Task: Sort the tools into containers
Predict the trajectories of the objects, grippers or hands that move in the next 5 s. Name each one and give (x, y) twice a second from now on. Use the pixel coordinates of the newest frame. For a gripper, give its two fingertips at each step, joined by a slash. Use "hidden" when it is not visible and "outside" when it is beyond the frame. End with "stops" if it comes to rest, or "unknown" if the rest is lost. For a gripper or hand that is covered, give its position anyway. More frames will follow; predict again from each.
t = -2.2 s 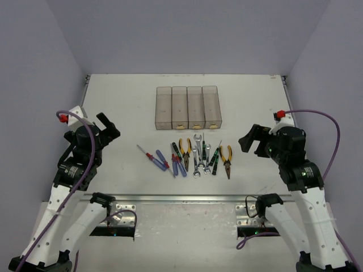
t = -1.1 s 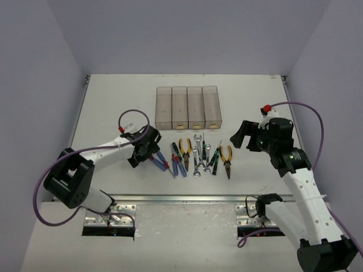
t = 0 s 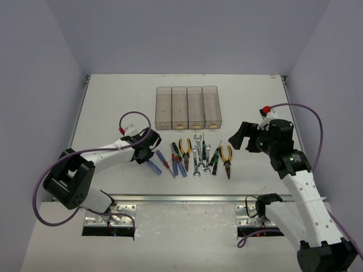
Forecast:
blue and red screwdriver: (149, 162) (153, 137) (162, 107) (166, 103) (169, 110) stops
blue and red screwdriver: (165, 163) (165, 163) (165, 163) (165, 163) (165, 163) (165, 163) (164, 164) hidden hidden (161, 104) (161, 111)
left gripper: (142, 162)/(149, 157) (150, 137)/(156, 133) (159, 107)/(164, 105) (162, 88)/(168, 99) (160, 88)/(169, 108) (150, 159)/(171, 150) (155, 160)/(166, 154) (158, 135)/(164, 132) (159, 86)/(164, 85) (157, 99)/(167, 97) (156, 123)/(173, 120)

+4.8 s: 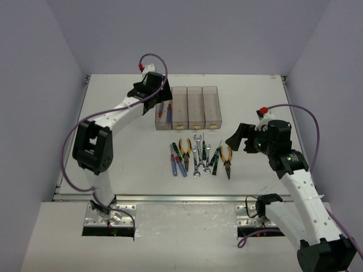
blue and red screwdriver: (174, 162) (174, 162) (172, 162) (166, 162) hidden hidden (163, 112) stops
blue and red screwdriver: (180, 164) (180, 164) (180, 164) (178, 164) (171, 169) (169, 172) (168, 173) (168, 174) (168, 164) (159, 125) (165, 98)
left gripper: (154, 102)/(170, 99) (161, 164)/(178, 162) (168, 167)/(176, 165) (163, 169)/(170, 166) (168, 118)/(173, 116) (161, 114)/(172, 112) (156, 120)/(171, 117) (155, 175)/(179, 163) (166, 167)/(173, 162) (157, 129)/(164, 125) (162, 98)/(168, 98)

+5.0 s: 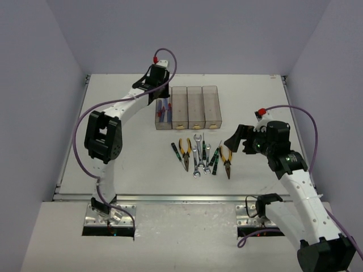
blue and red screwdriver: (165, 97) (166, 110) stops
black and green precision screwdriver: (216, 162) (216, 162) (216, 162) (216, 162) (216, 162) (220, 162) (208, 135) (181, 103) (180, 108) (181, 113) (181, 116)
left gripper: (162, 97)/(168, 97) (159, 108)/(171, 109) (137, 98)/(150, 117) (131, 112)/(141, 135) (134, 117)/(142, 141) (135, 118)/(143, 141) (131, 118)/(140, 141) (131, 118)/(141, 141) (132, 118)/(141, 141) stops
right gripper: (228, 149)/(246, 153) (227, 149)/(245, 153) (217, 159)/(232, 160) (216, 164)/(227, 165) (214, 166)/(221, 166) (218, 168)/(224, 169) (207, 142)/(211, 142) (180, 111)/(185, 111) (187, 124)/(192, 124) (200, 143)/(206, 143) (210, 158)/(216, 158)

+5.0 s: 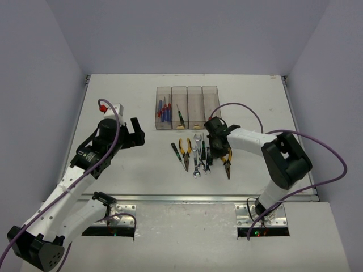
black and green precision screwdriver: (212, 154) (212, 153) (212, 153) (200, 133) (181, 115) (175, 112) stops
black and green precision screwdriver: (204, 148) (204, 148) (203, 148) (203, 148) (203, 148) (203, 148) (203, 148) (203, 148) (203, 148) (205, 144) (179, 103)
right gripper: (210, 158)/(216, 158) (210, 155)/(215, 155) (210, 156)/(216, 156) (199, 136)/(203, 136) (181, 116)/(189, 116) (181, 115)/(195, 115) (197, 134)/(209, 134) (201, 147)/(208, 146) (200, 148)/(205, 148) (204, 146)/(208, 146) (178, 106)/(182, 106)

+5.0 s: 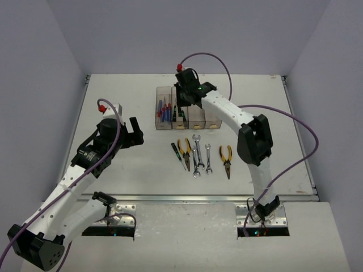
black and green precision screwdriver: (179, 103) (179, 111) stops
black and green precision screwdriver: (178, 155) (178, 155) (178, 155) (178, 155) (178, 155) (178, 155) (179, 155) (177, 150) (181, 111) stops
left gripper: (133, 118)/(142, 141) (138, 127)/(151, 142) (158, 160)/(174, 147) (170, 154)/(180, 150) (173, 153)/(181, 150) (173, 154)/(179, 151) (174, 154)/(180, 152) (173, 147)/(179, 146) (178, 110)/(185, 109) (176, 103)/(191, 103) (165, 75)/(173, 100)
right gripper: (178, 106)/(182, 106) (181, 112)/(196, 112) (208, 131)/(222, 131) (217, 145)/(230, 145) (219, 149)/(232, 149) (218, 150)/(231, 150) (218, 150)/(231, 150) (219, 150)/(232, 150) (224, 148)/(238, 149) (223, 148)/(237, 150) (213, 155)/(225, 155)

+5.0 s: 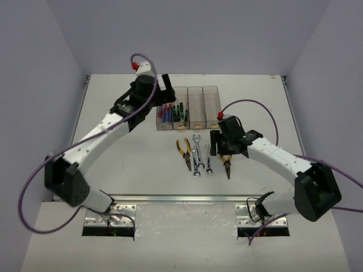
small silver wrench: (208, 159) (208, 159) (208, 159) (209, 160) (210, 154) (196, 104) (202, 104) (196, 113) stops
left gripper: (165, 75)/(173, 100) (137, 112)/(150, 136) (125, 124)/(139, 147) (124, 125)/(138, 148) (125, 124)/(139, 148) (126, 124)/(140, 148) (128, 123)/(141, 147) stops
right gripper: (213, 155)/(225, 155) (205, 156)/(216, 156) (205, 157)/(212, 157) (206, 158)/(212, 158) (208, 152)/(213, 152) (193, 102)/(198, 102) (200, 103)/(206, 102) (197, 112)/(210, 113) (196, 146)/(205, 145) (196, 152)/(203, 151) (196, 153)/(202, 152)

